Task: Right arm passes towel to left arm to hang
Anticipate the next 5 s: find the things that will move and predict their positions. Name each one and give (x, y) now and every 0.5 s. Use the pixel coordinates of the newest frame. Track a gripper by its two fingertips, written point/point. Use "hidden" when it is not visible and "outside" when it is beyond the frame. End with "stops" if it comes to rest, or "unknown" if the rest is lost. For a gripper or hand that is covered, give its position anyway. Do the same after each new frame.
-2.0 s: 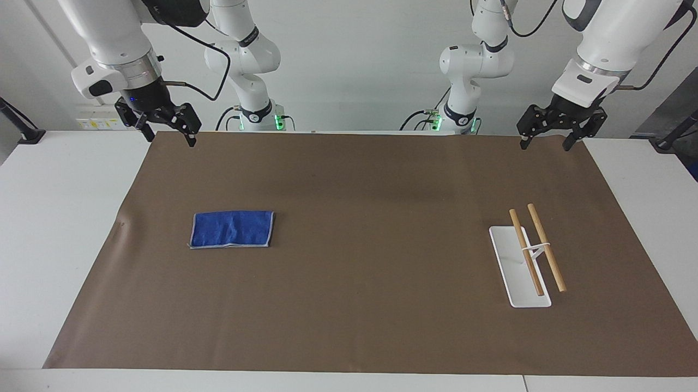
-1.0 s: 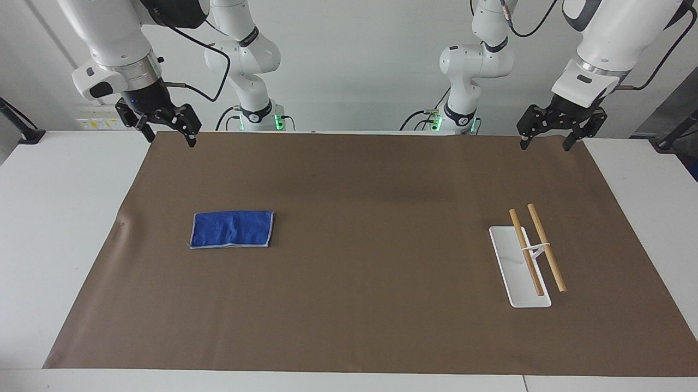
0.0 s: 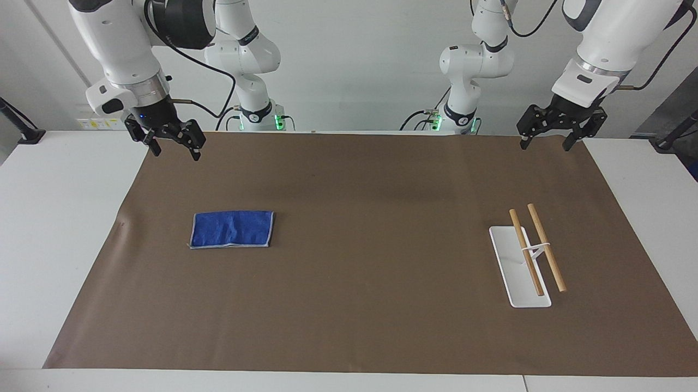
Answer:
blue towel: (231, 229) (231, 229) (231, 229) (231, 229) (232, 229) (233, 231) (235, 234) (254, 229) (301, 208) (352, 180) (382, 165)
robot's left gripper: (525, 147)/(565, 147) (525, 147)/(565, 147) (525, 147)/(565, 147) (525, 147)/(565, 147) (525, 147)/(565, 147) (525, 147)/(565, 147) (525, 147)/(565, 147) (525, 147)/(565, 147) (521, 146)/(561, 147) (476, 152)/(510, 155) (425, 156)/(446, 156)
robot's right gripper: (159, 154)/(196, 158) (184, 198)/(218, 199) (208, 230)/(239, 229) (214, 232)/(244, 231) (215, 233)/(244, 231) (222, 235)/(238, 234) (228, 233)/(232, 233) (243, 225)/(247, 224) (291, 207)/(294, 206) (347, 180)/(349, 178) (381, 163)/(382, 162)

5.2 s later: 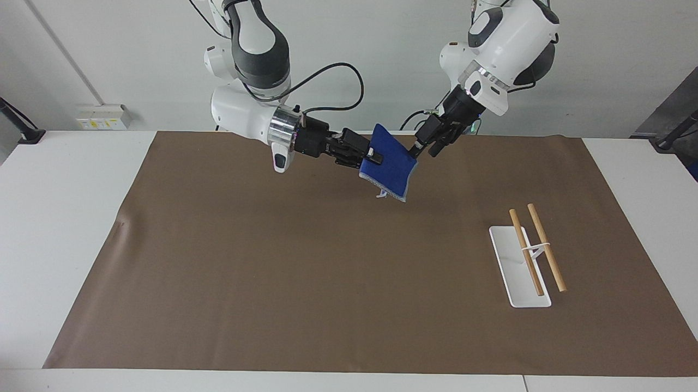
blue towel: (388, 162) (386, 163) (386, 163) (389, 166) (404, 179) (440, 205) (492, 230) (535, 246) (551, 251) (548, 252) (539, 254)
robot's left gripper: (414, 156)/(432, 155) (398, 156)/(402, 155) (401, 162)/(402, 160) (401, 167)/(401, 167) (411, 172)/(411, 172) (449, 194)/(449, 194) (505, 226)/(504, 226) (562, 242)/(562, 242) (600, 246)/(599, 246) (611, 247)/(590, 243) (620, 245)/(581, 235)
robot's right gripper: (382, 163)/(383, 161) (381, 163)/(382, 161) (380, 163)/(381, 161) (383, 165)/(384, 164) (376, 173)/(379, 169) (323, 200)/(346, 188) (253, 207)/(286, 205) (216, 171)/(251, 172) (194, 150)/(231, 153) (153, 135)/(190, 140) (155, 139)/(192, 143)

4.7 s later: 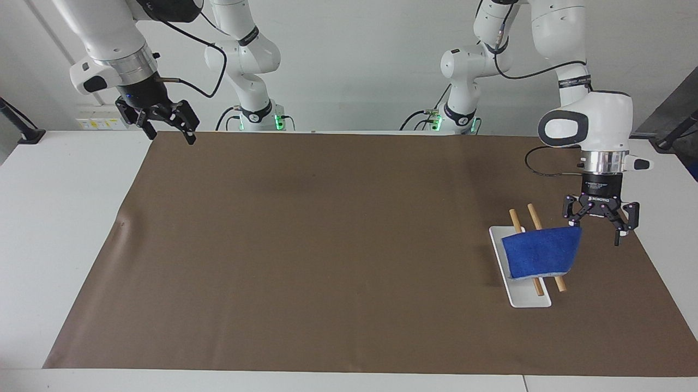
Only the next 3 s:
robot's left gripper: (618, 245)/(581, 238) (627, 243)/(591, 233) (614, 243)/(592, 231) (553, 246)/(572, 242) (484, 234)/(519, 241) (515, 185)/(556, 191) (555, 140)/(597, 144)

